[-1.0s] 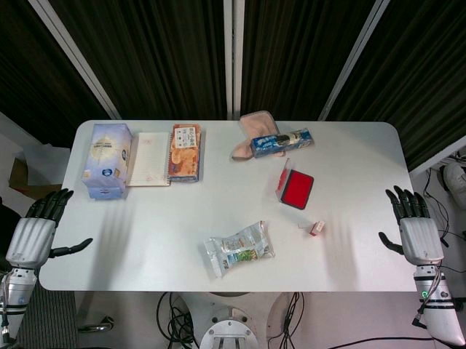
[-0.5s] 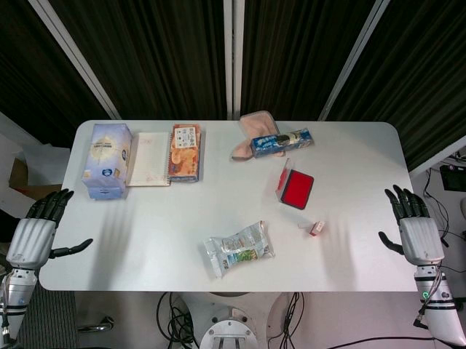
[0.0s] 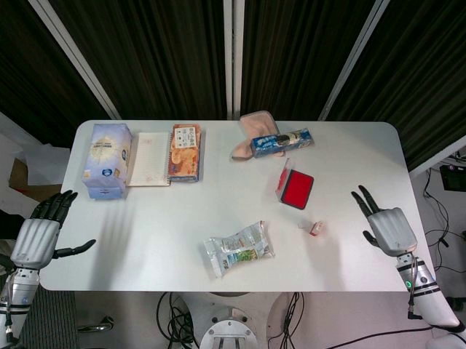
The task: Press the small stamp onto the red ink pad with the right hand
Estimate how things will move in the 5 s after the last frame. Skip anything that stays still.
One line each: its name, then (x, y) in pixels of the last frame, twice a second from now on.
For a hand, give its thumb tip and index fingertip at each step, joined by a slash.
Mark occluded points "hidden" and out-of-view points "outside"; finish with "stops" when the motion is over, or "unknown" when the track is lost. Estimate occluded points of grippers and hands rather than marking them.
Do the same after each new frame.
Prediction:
small red and white stamp: (317, 228) (317, 228) (317, 228) (317, 228) (316, 228) (315, 228) (315, 220) (324, 199) (313, 189) (307, 192) (301, 191)
right robot hand: (364, 232)/(352, 193) (323, 228)/(304, 207) (322, 229)/(306, 213) (319, 230)/(307, 219) (317, 229)/(309, 221) (317, 228)/(309, 221) (317, 225)/(310, 217) (325, 204)/(323, 195) (311, 193)/(310, 185) (304, 196)/(304, 188) (301, 195)/(300, 187)

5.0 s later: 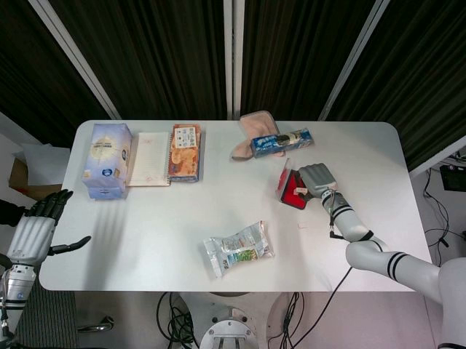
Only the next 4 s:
small red and white stamp: (301, 191) (300, 190) (300, 189) (308, 193) (320, 217) (315, 220) stops
right robot hand: (301, 195)/(300, 187) (299, 193)/(298, 185) (299, 193)/(298, 185) (305, 197)/(305, 189) (318, 221)/(316, 213) (315, 223)/(312, 215) (315, 225)/(312, 217) (316, 224)/(308, 212) (321, 224)/(307, 198)

